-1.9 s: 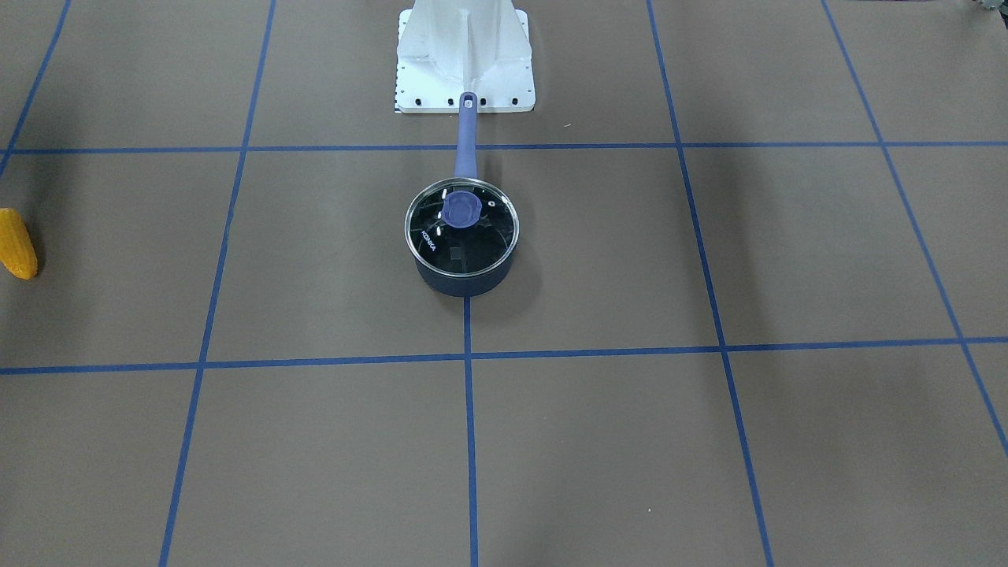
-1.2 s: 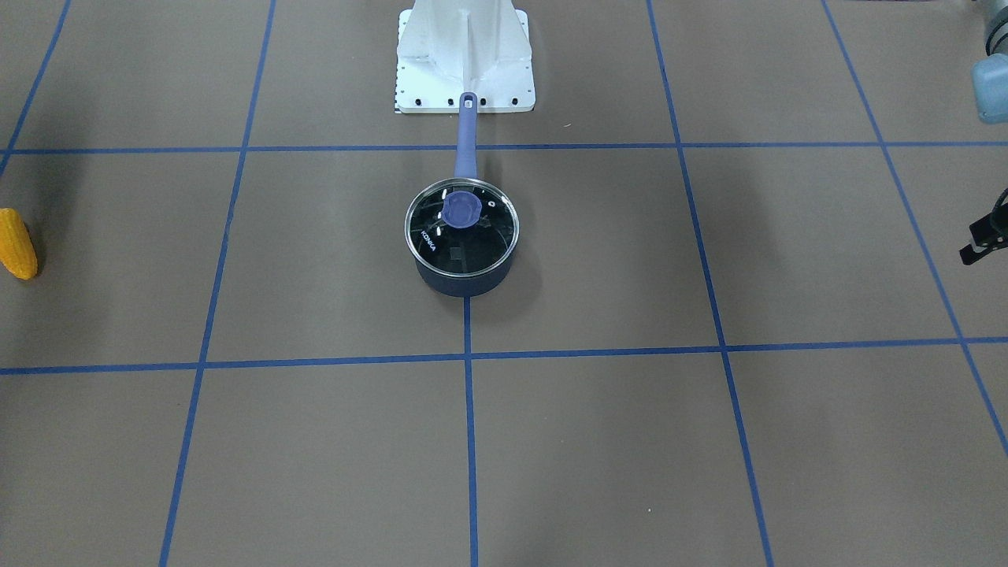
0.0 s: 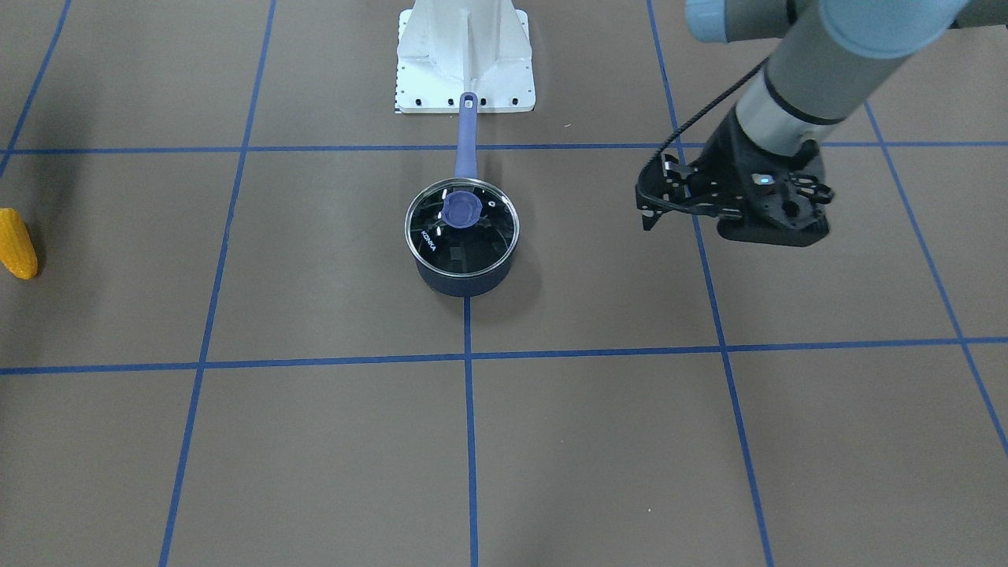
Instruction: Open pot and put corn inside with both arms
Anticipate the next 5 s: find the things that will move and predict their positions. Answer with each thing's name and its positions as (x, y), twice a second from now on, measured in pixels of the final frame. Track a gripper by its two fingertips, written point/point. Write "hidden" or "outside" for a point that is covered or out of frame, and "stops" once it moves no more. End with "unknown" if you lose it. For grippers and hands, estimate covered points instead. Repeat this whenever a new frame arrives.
yellow corn cob: (14, 243) (14, 243) (14, 243) (14, 243) (14, 243) (14, 243) (14, 243) (14, 243) (16, 245) (25, 251) (40, 259)
robot's left gripper: (721, 234)/(649, 227) (612, 215)/(543, 207) (548, 208)/(482, 199) (531, 206)/(469, 196) (527, 204)/(465, 194) (527, 206)/(466, 197) (527, 207)/(466, 197) (527, 207)/(466, 197) (528, 207)/(467, 197) (527, 206)/(466, 197) (512, 214)/(452, 202)
robot's right gripper: outside outside outside (14, 210)/outside (17, 216)/outside (17, 220)/outside (24, 220)/outside (25, 224)/outside (23, 226)/outside (28, 227)/(3, 242) (48, 240)/(24, 256)

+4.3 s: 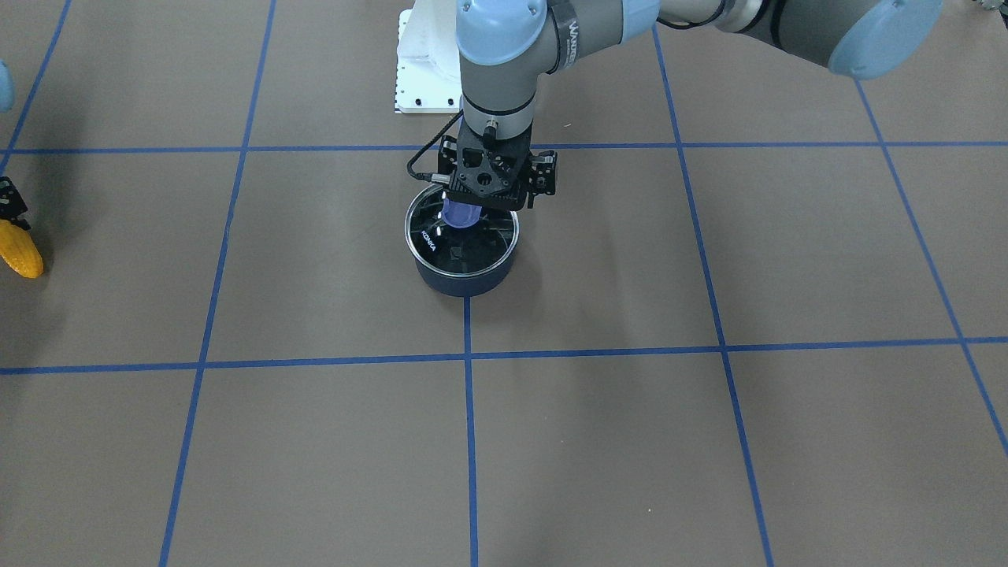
glass lid with blue knob: (461, 225) (461, 225) (461, 225) (461, 225) (461, 225) (461, 225) (461, 225) (461, 227) (472, 235) (515, 255) (591, 270)
yellow corn cob: (17, 247) (33, 255) (47, 263) (48, 264) (49, 264) (50, 265) (50, 265) (55, 266) (88, 265) (189, 257) (304, 236)
robot's left gripper: (527, 207)/(467, 197) (523, 207)/(463, 197) (504, 221)/(445, 209) (498, 219)/(441, 206) (487, 219)/(434, 207) (482, 222)/(436, 212) (481, 222)/(442, 215) (479, 221)/(442, 214) (487, 228)/(448, 220) (534, 245)/(494, 237) (621, 262)/(580, 253)
robot's right gripper: (24, 227)/outside (36, 233)/(12, 248) (57, 244)/(33, 261) (61, 245)/(38, 262) (61, 245)/(38, 262) (60, 245)/(37, 262) (61, 245)/(38, 262) (64, 247)/(41, 264) (92, 245)/(69, 263) (205, 236)/(182, 254) (327, 211)/(303, 226)

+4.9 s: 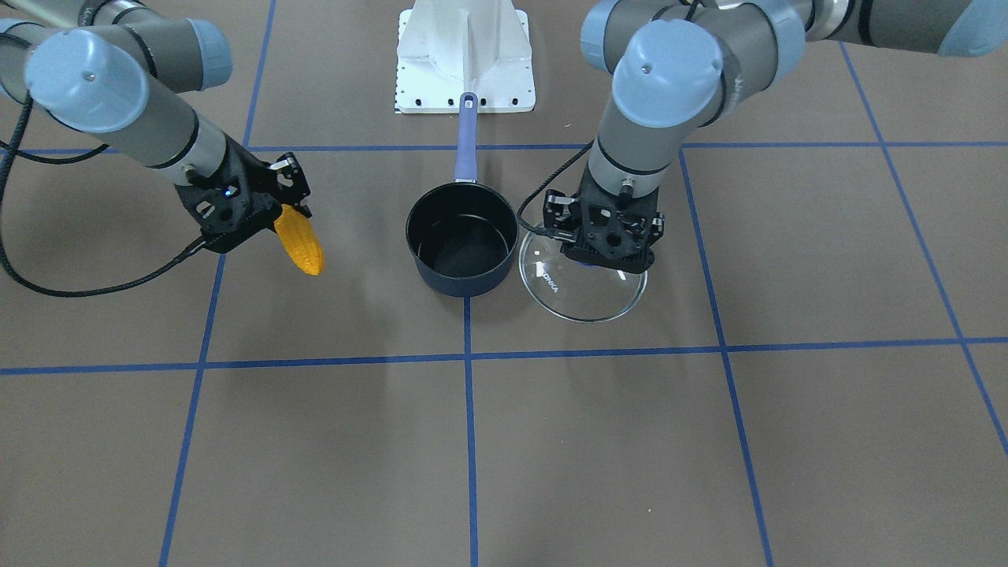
glass lid with blue knob: (583, 269) (658, 276) (733, 284) (772, 291) (788, 290) (791, 286) (784, 285) (777, 283) (770, 281) stops
yellow corn cob: (296, 238) (367, 223) (438, 208) (470, 229) (476, 239) stops
robot's left gripper: (611, 261)/(571, 251) (702, 273)/(661, 261) (786, 281)/(745, 267) (806, 286)/(767, 273) (814, 289)/(776, 276) (820, 283)/(784, 271) (807, 282)/(773, 270) (801, 280)/(767, 268) (795, 279)/(762, 267) (802, 281)/(753, 261) (818, 283)/(765, 261)
robot's right gripper: (315, 213)/(292, 229) (419, 187)/(395, 202) (459, 184)/(436, 199) (472, 180)/(435, 204) (480, 175)/(429, 210) (468, 189)/(413, 225) (461, 194)/(406, 229) (458, 195)/(403, 230) (451, 200)/(397, 234) (444, 205)/(390, 240) (391, 244)/(329, 275)

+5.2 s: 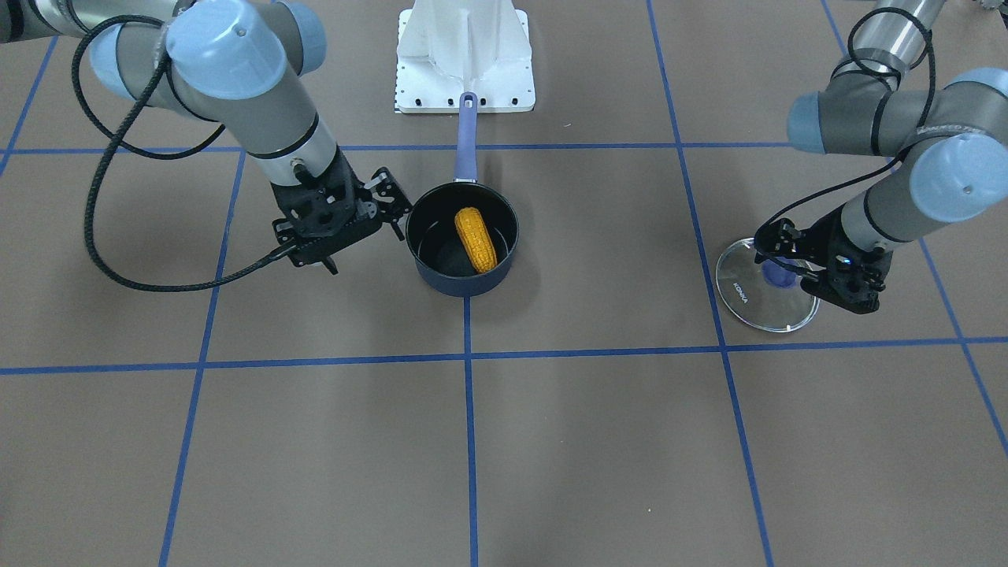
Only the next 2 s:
robot's left gripper: (851, 288)/(794, 267) (941, 285)/(878, 265) outside/(967, 247) outside/(996, 229) outside/(997, 217)
robot's right gripper: (347, 267)/(282, 297) (240, 301)/(168, 331) (118, 317)/(35, 336) outside outside

